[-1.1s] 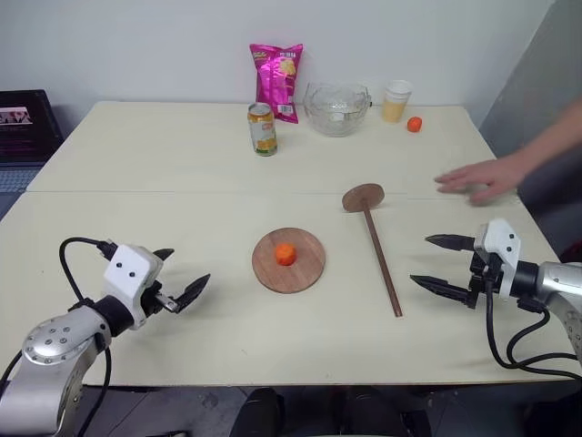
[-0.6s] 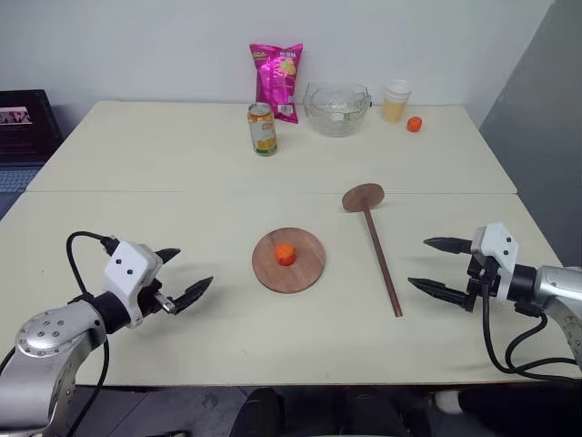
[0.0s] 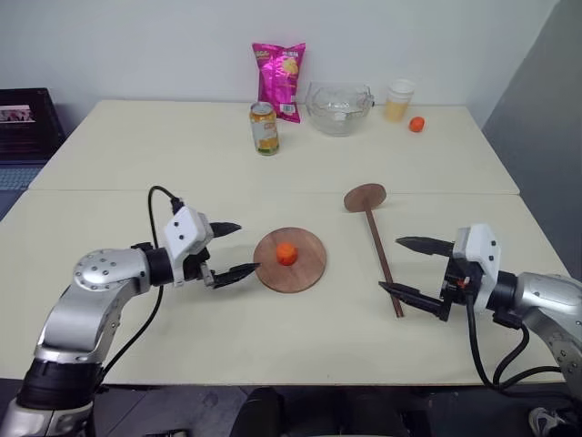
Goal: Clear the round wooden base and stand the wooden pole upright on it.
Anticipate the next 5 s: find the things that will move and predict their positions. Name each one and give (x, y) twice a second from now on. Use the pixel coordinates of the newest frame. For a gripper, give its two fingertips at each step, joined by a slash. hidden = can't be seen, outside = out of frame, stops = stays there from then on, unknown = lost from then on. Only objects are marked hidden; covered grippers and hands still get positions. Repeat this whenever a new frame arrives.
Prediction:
small orange fruit: (286, 253) (286, 253) (249, 240) (204, 223) (132, 227) (132, 242) (135, 250) stops
wooden pole with disc top: (372, 230) (372, 230) (372, 230) (372, 230) (372, 230) (372, 230) (372, 230) (372, 230) (372, 230) (372, 230) (368, 214)
left gripper: (242, 227)/(261, 264) (276, 239)/(290, 271) (243, 227)/(259, 249) (197, 216)/(216, 225) (125, 223)/(147, 224) (122, 237)/(151, 238) (137, 241)/(177, 252) (212, 247)/(234, 285) (255, 253)/(270, 300) (267, 260)/(281, 307) (265, 257)/(280, 304)
right gripper: (395, 240)/(378, 283) (382, 247)/(363, 289) (372, 245)/(355, 289) (362, 244)/(348, 291) (341, 240)/(332, 292) (328, 240)/(324, 294) (335, 237)/(329, 287) (370, 221)/(352, 254) (384, 221)/(361, 243) (383, 231)/(361, 243) (374, 220)/(357, 229)

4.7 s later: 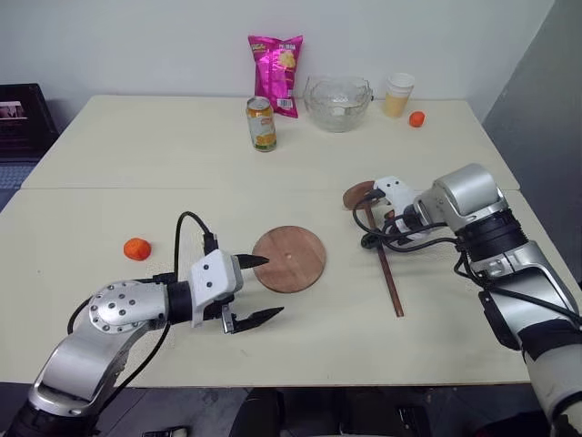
wooden pole with disc top: (372, 230) (365, 203) (357, 177) (317, 104) (281, 143) (269, 164) (263, 174) (261, 176) (262, 176) (266, 180) (271, 178)
left gripper: (270, 260)/(285, 308) (262, 255)/(277, 301) (255, 249)/(270, 294) (208, 249)/(231, 290) (210, 258)/(230, 298) (214, 260)/(232, 300) (216, 259)/(234, 300) (216, 259)/(235, 300) (217, 256)/(237, 297) (217, 252)/(238, 292) (218, 252)/(238, 292)
right gripper: (382, 233)/(362, 243) (368, 211)/(354, 219) (355, 188)/(346, 195) (294, 142)/(288, 150) (265, 173)/(260, 182) (259, 190)/(254, 199) (256, 198)/(251, 208) (255, 200)/(251, 210) (257, 201)/(252, 210) (263, 208)/(256, 217) (276, 223)/(266, 234)

